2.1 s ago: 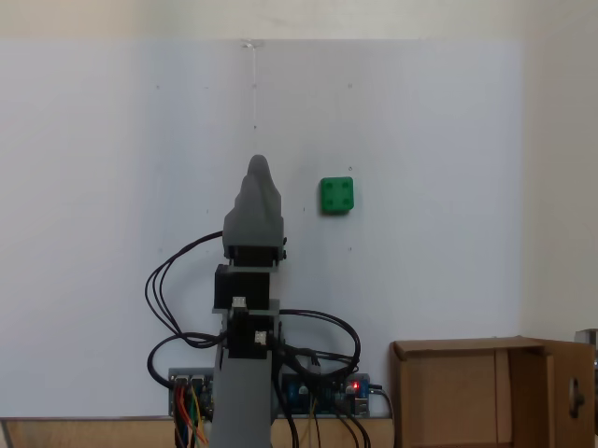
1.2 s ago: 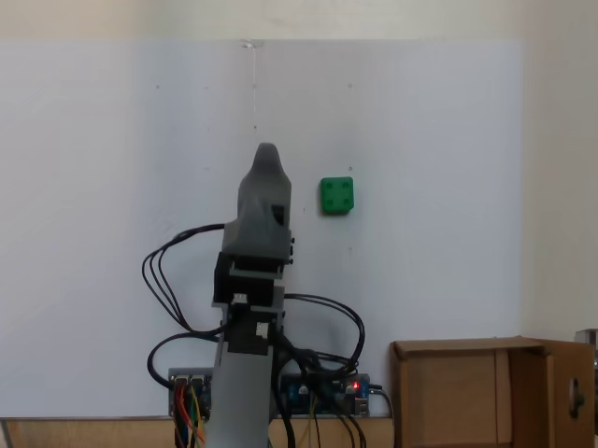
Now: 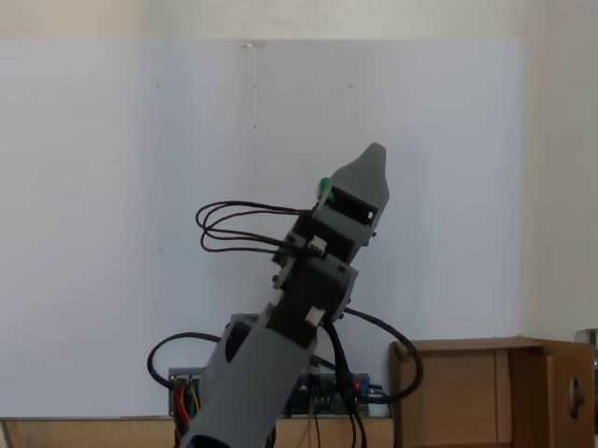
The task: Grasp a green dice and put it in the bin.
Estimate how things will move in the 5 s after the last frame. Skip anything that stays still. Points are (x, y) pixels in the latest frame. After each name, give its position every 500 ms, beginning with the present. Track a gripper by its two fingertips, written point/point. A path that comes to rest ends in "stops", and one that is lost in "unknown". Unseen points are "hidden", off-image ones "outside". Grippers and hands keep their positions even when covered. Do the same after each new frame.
gray robot gripper: (377, 146)/(361, 174) (362, 153)/(345, 192) (351, 154)/(335, 206) (351, 151)/(337, 206) (346, 158)/(340, 213) (340, 166)/(336, 218) (331, 158)/(327, 211) (316, 152)/(313, 207) (317, 158)/(316, 212) (328, 161)/(324, 212) (333, 163)/(329, 214)

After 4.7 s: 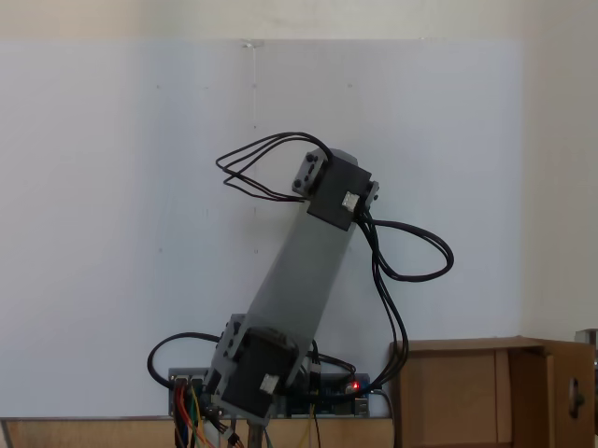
green dice: hidden hidden hidden hidden hidden hidden hidden hidden hidden (520, 384) (505, 402)
gray robot gripper: (332, 161)/(327, 213) (335, 164)/(330, 215) (339, 164)/(334, 215) (343, 159)/(338, 210) (343, 160)/(338, 209) (340, 168)/(335, 214) (339, 175)/(335, 214) (366, 165)/(359, 202) (449, 199)/(429, 234) (528, 352)/(490, 362) (525, 402)/(486, 405)

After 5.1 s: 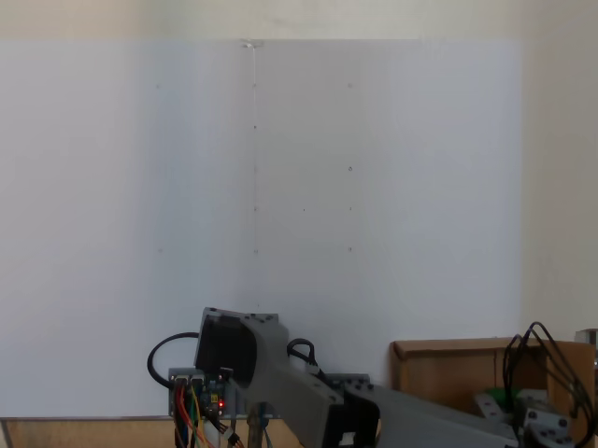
green dice: (502, 407) (489, 402) (476, 397) (471, 395) stops
gray robot gripper: (521, 407)/(482, 410) (552, 406)/(511, 407) (582, 405)/(540, 405) (523, 283)/(492, 286) (405, 81)/(393, 88) (339, 19)/(336, 29) (242, 34)/(243, 43) (261, 97)/(261, 103) (267, 126)/(267, 131) (254, 152)/(255, 155) (244, 167)/(253, 157)

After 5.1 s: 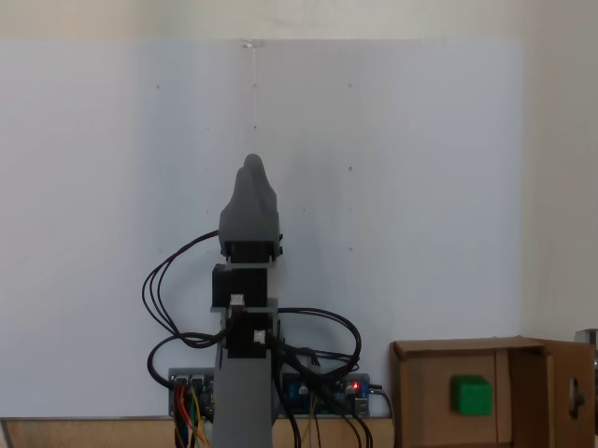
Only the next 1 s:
gray robot gripper: (243, 170)/(253, 157) (247, 181)/(258, 158) (251, 193)/(263, 160)

